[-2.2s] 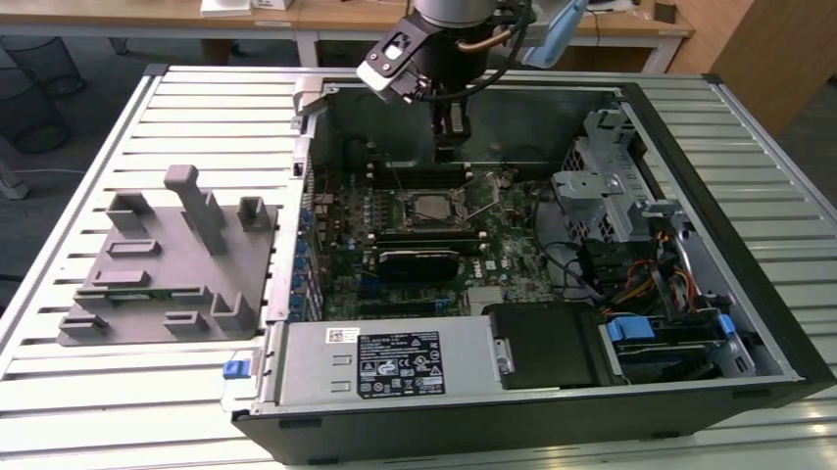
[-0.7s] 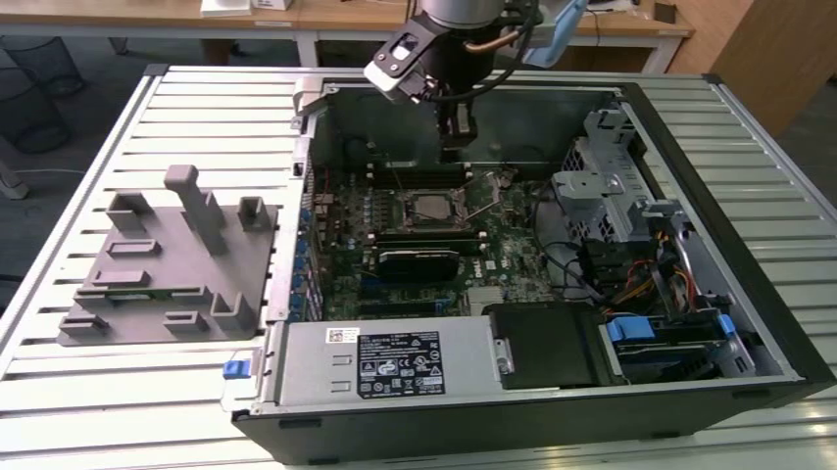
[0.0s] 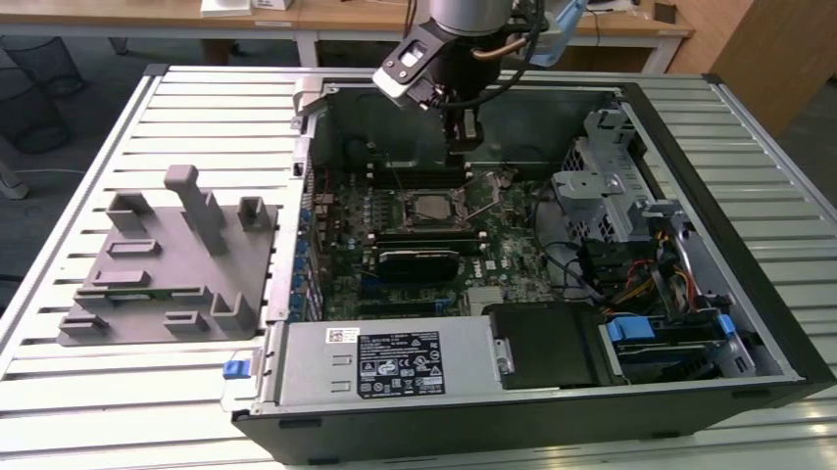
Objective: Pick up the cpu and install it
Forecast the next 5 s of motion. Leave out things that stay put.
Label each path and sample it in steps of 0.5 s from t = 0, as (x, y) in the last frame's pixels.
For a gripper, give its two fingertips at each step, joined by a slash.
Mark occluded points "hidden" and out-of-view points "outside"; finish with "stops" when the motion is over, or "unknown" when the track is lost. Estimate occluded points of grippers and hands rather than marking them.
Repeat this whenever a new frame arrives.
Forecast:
gripper: (452, 170)/(452, 170) (452, 172)/(452, 172) (453, 173)/(453, 173) (454, 173)/(454, 173) (455, 174)/(455, 173) (458, 174)/(457, 174) (460, 174)/(460, 174) (462, 175)/(462, 175) (465, 179)/(465, 179) (474, 180)/(474, 180) (477, 181)/(477, 180)

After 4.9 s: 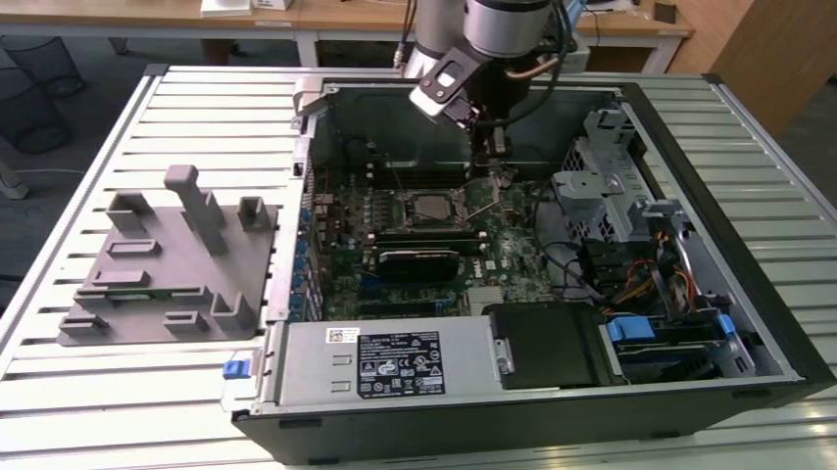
gripper: (476, 181)/(476, 180) (478, 181)/(478, 181) (480, 181)/(480, 181) (483, 181)/(482, 181) (485, 181)/(485, 181) (488, 181)/(488, 181) (490, 181)/(490, 181) (494, 182)/(494, 181) (497, 183)/(496, 182) stops

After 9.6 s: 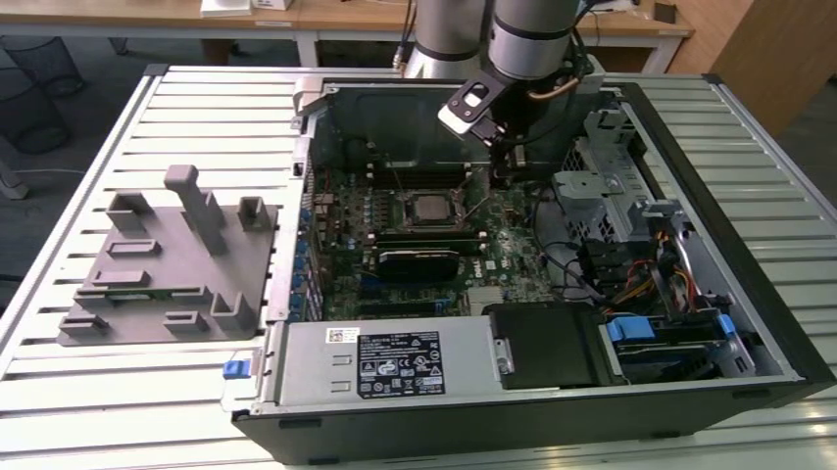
metal CPU socket retention plate: (473, 192) (472, 191) (471, 191) (469, 191) (466, 190) (464, 189) (460, 189) (456, 189) (453, 190) (450, 191) (447, 192)
gripper: (494, 190)/(494, 190) (494, 190)/(494, 190) (490, 190)/(490, 190) (485, 191)/(485, 190) (481, 191)/(481, 190) (475, 191)/(475, 190) (469, 191)/(469, 191) (464, 191)/(463, 191) (458, 191)/(458, 191) (450, 193)/(450, 193) (446, 195)/(446, 194)

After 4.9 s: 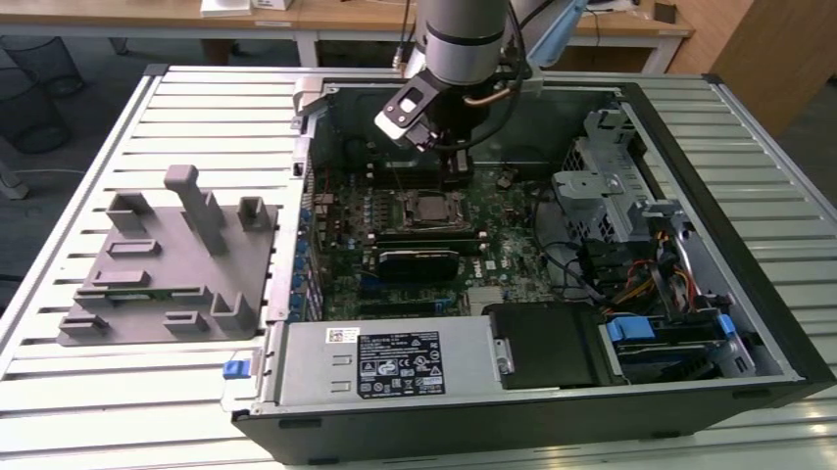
metal CPU socket retention plate: (447, 192) (445, 193) (443, 195) (441, 196) (440, 197) (438, 198) (435, 201) stops
gripper: (447, 194)/(446, 194) (444, 197)/(444, 196) (440, 199)/(440, 199) (439, 200)/(439, 199) (438, 200)/(438, 200) (435, 201)/(435, 201) (431, 202)/(431, 202) (428, 203)/(428, 203) (426, 205)/(426, 205) (421, 206)/(421, 206) (419, 209)/(418, 209)

